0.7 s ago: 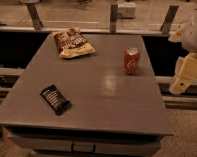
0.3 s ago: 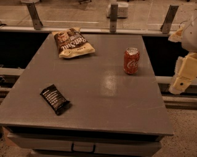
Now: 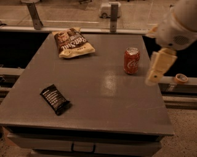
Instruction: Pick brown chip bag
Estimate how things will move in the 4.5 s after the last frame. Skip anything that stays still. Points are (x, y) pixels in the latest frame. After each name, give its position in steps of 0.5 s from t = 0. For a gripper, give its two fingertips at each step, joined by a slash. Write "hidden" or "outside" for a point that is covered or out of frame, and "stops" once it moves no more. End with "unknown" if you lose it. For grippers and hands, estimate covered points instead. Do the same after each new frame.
brown chip bag: (73, 43) (73, 43) (73, 43) (73, 43) (73, 43) (72, 43) (72, 42) (71, 43) (69, 40) (67, 38)
robot gripper with yellow fingers: (150, 83)/(147, 35) (122, 74)/(120, 27) (101, 66)/(103, 25) (88, 59)/(92, 25) (80, 56)/(85, 27) (79, 56)/(84, 31) (78, 55)/(84, 35) (80, 55)/(82, 47) (77, 46)/(78, 43) (74, 37)/(75, 35)

